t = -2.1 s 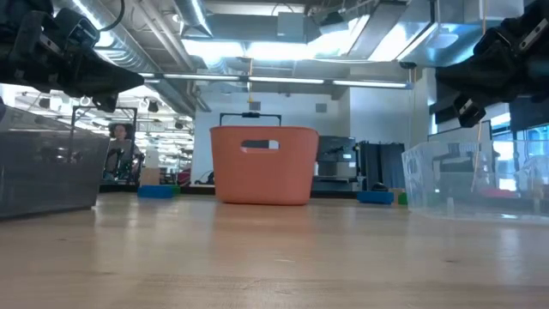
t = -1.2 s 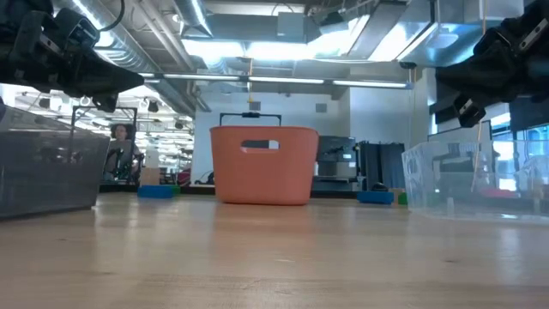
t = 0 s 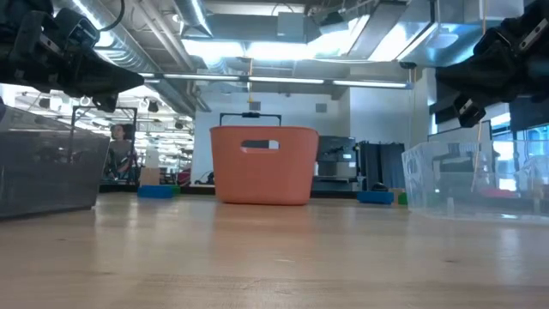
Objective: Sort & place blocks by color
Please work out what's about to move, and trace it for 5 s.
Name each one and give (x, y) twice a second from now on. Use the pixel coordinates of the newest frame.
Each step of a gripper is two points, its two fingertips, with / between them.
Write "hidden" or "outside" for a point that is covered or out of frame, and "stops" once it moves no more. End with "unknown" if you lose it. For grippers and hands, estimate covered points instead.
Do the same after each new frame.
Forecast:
green toy block: (413, 198) (413, 198) (413, 198) (413, 198) (413, 198) (413, 198) (413, 198) (413, 198) (412, 198) (419, 176) (383, 100)
robot's right gripper: (438, 75)/(436, 77) (438, 74)/(436, 76) (438, 74)/(436, 76) (438, 74)/(436, 76) (435, 67)/(434, 69) (426, 27)/(424, 35) (422, 112)/(439, 121) (410, 171)/(428, 172) (411, 207)/(427, 205) (426, 195)/(433, 194) (381, 99)/(385, 106)

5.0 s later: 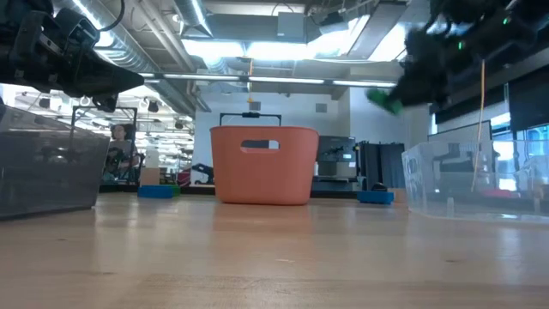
green toy block: (383, 100) (366, 54) (361, 52) (360, 45) (392, 70) (462, 136) (465, 179) (466, 199) (468, 206) stops
robot's left gripper: (142, 82)/(142, 82) (143, 76)/(143, 76) (161, 36)/(157, 26) (178, 29)/(171, 11) (184, 24)/(177, 5) (184, 23)/(177, 4) (184, 24)/(177, 5) (184, 26)/(177, 6) (184, 32)/(177, 14) stops
robot's right gripper: (381, 99)/(385, 106) (365, 57)/(366, 66) (360, 54)/(361, 63) (358, 46)/(359, 55) (385, 67)/(383, 79) (487, 142)/(485, 145) (469, 188)/(465, 184) (500, 176)/(484, 170) (415, 92)/(415, 115) (382, 32)/(378, 63) (382, 31)/(378, 60)

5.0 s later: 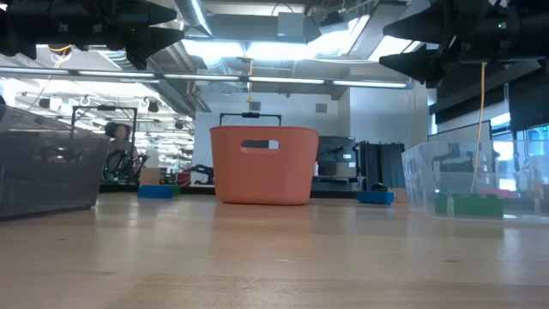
blue toy block: (155, 191) (155, 191) (155, 191) (155, 191) (148, 191) (144, 192) (143, 191) (165, 152) (225, 73) (240, 37) (262, 60)
robot's left gripper: (184, 34)/(177, 16) (176, 74)/(183, 67) (153, 143)/(145, 147) (169, 180)/(153, 188) (155, 187)/(139, 193) (150, 189)/(136, 195) (144, 190)/(136, 193) (157, 155)/(150, 158) (239, 63)/(239, 59) (242, 47)/(241, 36) (265, 70)/(267, 61)
robot's right gripper: (382, 31)/(378, 60) (382, 31)/(378, 60) (382, 34)/(378, 63) (382, 35)/(378, 64) (382, 43)/(378, 71) (382, 43)/(378, 71) (382, 42)/(378, 70) (382, 42)/(378, 70) (382, 42)/(378, 70) (384, 33)/(377, 64) (335, 52)/(341, 75)

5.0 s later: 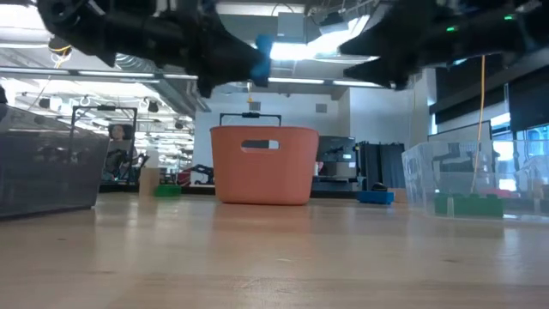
blue toy block: (262, 60) (275, 58) (288, 57) (308, 62) (363, 49) hidden hidden hidden hidden hidden hidden
robot's left gripper: (265, 70)/(267, 61) (290, 62)/(291, 55) (289, 64)/(291, 57) (276, 67)/(278, 57) (211, 34)/(209, 21) (203, 31)/(200, 16) (203, 26)/(200, 11) (203, 24)/(200, 9) (203, 24)/(200, 9) (203, 30)/(200, 16) (203, 29)/(200, 14)
robot's right gripper: (335, 52)/(341, 75) (286, 30)/(293, 59) (275, 29)/(278, 47) (286, 40)/(288, 52) (369, 21)/(369, 32) (379, 20)/(378, 32) (337, 56)/(341, 64) (278, 118)/(285, 121) (266, 117)/(281, 122) (316, 102)/(331, 104) (354, 169)/(369, 173)

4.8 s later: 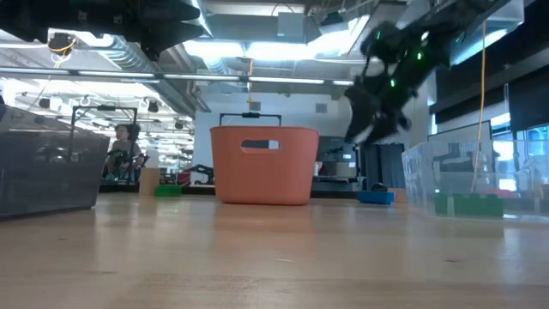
green toy block: (468, 206) (468, 206) (468, 206) (478, 207) (496, 208) stops
blue toy block: (376, 197) (376, 197) (377, 198) (371, 164) (347, 93) (344, 80) (337, 73) (298, 100) hidden hidden hidden
clear plastic bin: (479, 180) (479, 180) (479, 180) (485, 181) (498, 181) stops
robot's left gripper: (203, 29)/(200, 14) (203, 29)/(200, 14) (203, 29)/(200, 14) (203, 31)/(200, 16) (203, 31)/(200, 16) (203, 32)/(201, 18) (202, 34)/(201, 21) (203, 34)/(201, 20) (202, 37)/(201, 24) stops
robot's right gripper: (345, 144)/(362, 150) (359, 188)/(374, 190) (369, 205)/(381, 204) (397, 201)/(402, 200) (336, 75)/(338, 84) (337, 72)/(339, 80) (331, 76)/(334, 85) (280, 101)/(286, 107) (271, 120)/(283, 127) (286, 71)/(299, 86) (353, 15)/(354, 43)

